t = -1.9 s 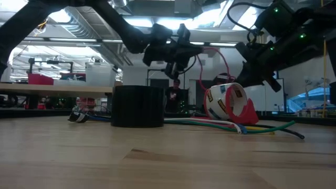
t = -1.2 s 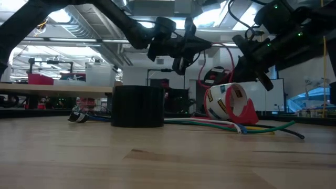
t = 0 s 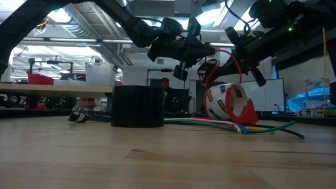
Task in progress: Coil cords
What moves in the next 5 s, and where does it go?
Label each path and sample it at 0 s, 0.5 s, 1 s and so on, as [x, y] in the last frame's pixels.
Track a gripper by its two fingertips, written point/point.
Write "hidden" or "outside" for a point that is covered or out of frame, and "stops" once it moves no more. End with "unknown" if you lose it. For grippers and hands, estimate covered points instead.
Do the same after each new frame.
black wire spool: [209, 70] [209, 72] [210, 71] [209, 67] [208, 63] [208, 63] [208, 61] [208, 60] [213, 55] [216, 51] [216, 50]
red cord: [221, 67] [220, 70] [222, 75] [224, 71] [223, 69] [220, 72] [220, 70] [221, 68] [222, 62] [222, 58] [222, 59]
robot's left gripper: [215, 51]/[215, 51] [219, 47]/[219, 47] [220, 56]/[220, 56] [222, 60]/[222, 60] [216, 63]/[216, 63] [215, 64]/[215, 64] [216, 64]/[216, 64] [219, 59]/[219, 59] [213, 57]/[213, 57] [212, 58]/[213, 58] [209, 62]/[213, 60]
robot's right gripper: [218, 74]/[218, 75] [217, 77]/[218, 77] [218, 75]/[218, 75] [217, 70]/[217, 70] [216, 68]/[216, 68] [215, 67]/[215, 67] [213, 62]/[213, 62] [214, 63]/[214, 63] [220, 52]/[220, 52] stops

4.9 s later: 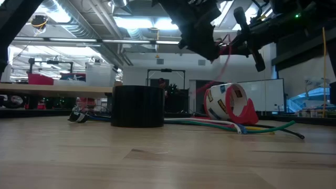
black wire spool: [216, 50] [216, 50] [220, 46] [234, 40] [226, 32] [225, 28] [225, 29] [225, 28] [226, 24] stops
red cord: [220, 60] [226, 55] [222, 56] [240, 53] [236, 45] [234, 39] [234, 38] [234, 37] [235, 33] [235, 30] [235, 30]
robot's left gripper: [212, 60]/[216, 58] [209, 63]/[212, 63] [177, 68]/[179, 69] [182, 57]/[183, 56] [200, 63]/[202, 60] [213, 49]/[214, 45] [215, 51]/[216, 48] [217, 51]/[218, 48] [216, 43]/[217, 40] [219, 36]/[220, 32] [221, 36]/[222, 33]
robot's right gripper: [220, 53]/[220, 54] [220, 53]/[220, 53] [227, 50]/[227, 50] [238, 47]/[238, 47] [232, 39]/[232, 39] [230, 36]/[230, 36] [230, 37]/[230, 37] [230, 37]/[230, 37] [230, 31]/[230, 31] stops

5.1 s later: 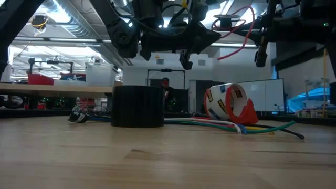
robot's left gripper: [221, 36]/[221, 35] [222, 36]/[222, 36] [224, 35]/[224, 35] [218, 38]/[218, 37] [219, 37]/[219, 36] [220, 38]/[222, 29] [221, 39]/[224, 32] [233, 42]/[237, 37] [240, 44]/[245, 39] [242, 44]/[246, 38] [245, 44]/[250, 39]

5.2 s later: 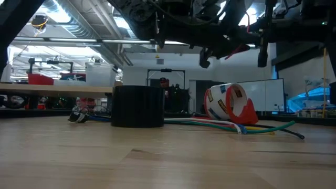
black wire spool: hidden hidden [227, 24] hidden hidden hidden [227, 24] [226, 28] [226, 29] [226, 29] [226, 32]
red cord: [237, 33] [237, 33] [236, 34] [237, 33] [238, 32] [237, 33] [236, 36] [232, 40] [228, 42] [226, 42] [224, 42]
robot's left gripper: [250, 47]/[255, 41] [252, 48]/[252, 47] [253, 51]/[253, 51] [252, 59]/[252, 59] [253, 58]/[253, 58] [252, 58]/[252, 58] [248, 65]/[248, 65] [238, 68]/[238, 68] [221, 75]/[221, 75] [211, 74]/[211, 74] [206, 71]/[206, 71]

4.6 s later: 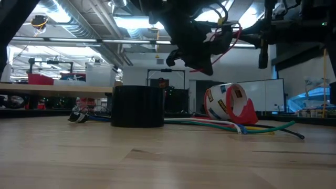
black wire spool: [226, 29] [227, 33] [227, 36] [227, 39] [227, 39] [228, 38] [229, 33] [232, 24] [234, 17] stops
red cord: [226, 41] [224, 43] [222, 44] [223, 45] [218, 46] [217, 46] [219, 43] [222, 38] [225, 34] [228, 33] [230, 33]
robot's left gripper: [211, 73]/[211, 73] [205, 71]/[205, 71] [198, 63]/[198, 63] [199, 62]/[199, 62] [188, 64]/[188, 64] [184, 60]/[184, 60] [184, 59]/[184, 59] [198, 68]/[198, 68] [211, 63]/[211, 63] [215, 60]/[215, 60] [223, 67]/[226, 65]
robot's right gripper: [231, 36]/[231, 36] [230, 42]/[230, 42] [232, 43]/[232, 43] [232, 46]/[232, 46] [233, 45]/[233, 45] [234, 44]/[234, 44] [235, 44]/[235, 44] [236, 33]/[236, 33] [239, 25]/[239, 25] stops

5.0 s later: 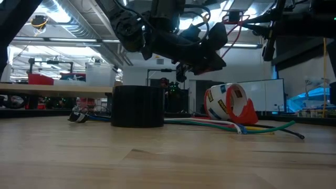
red cord: [230, 33] [230, 35] [231, 37] [232, 37] [236, 35] [239, 32] [240, 34] stops
robot's left gripper: [223, 67]/[226, 65] [225, 56]/[231, 53] [226, 47]/[232, 44] [231, 39]/[236, 36] [231, 34]/[236, 32] [233, 31]/[239, 28] [241, 25]/[246, 20] [243, 34]/[249, 30] [243, 36]/[248, 31] [246, 35]/[248, 33] [248, 36]/[248, 36]
robot's right gripper: [239, 24]/[239, 24] [239, 24]/[239, 24] [239, 23]/[239, 24] [239, 23]/[239, 23] [239, 23]/[239, 24] [239, 24]/[239, 24] [238, 25]/[238, 25] [235, 30]/[235, 30] stops

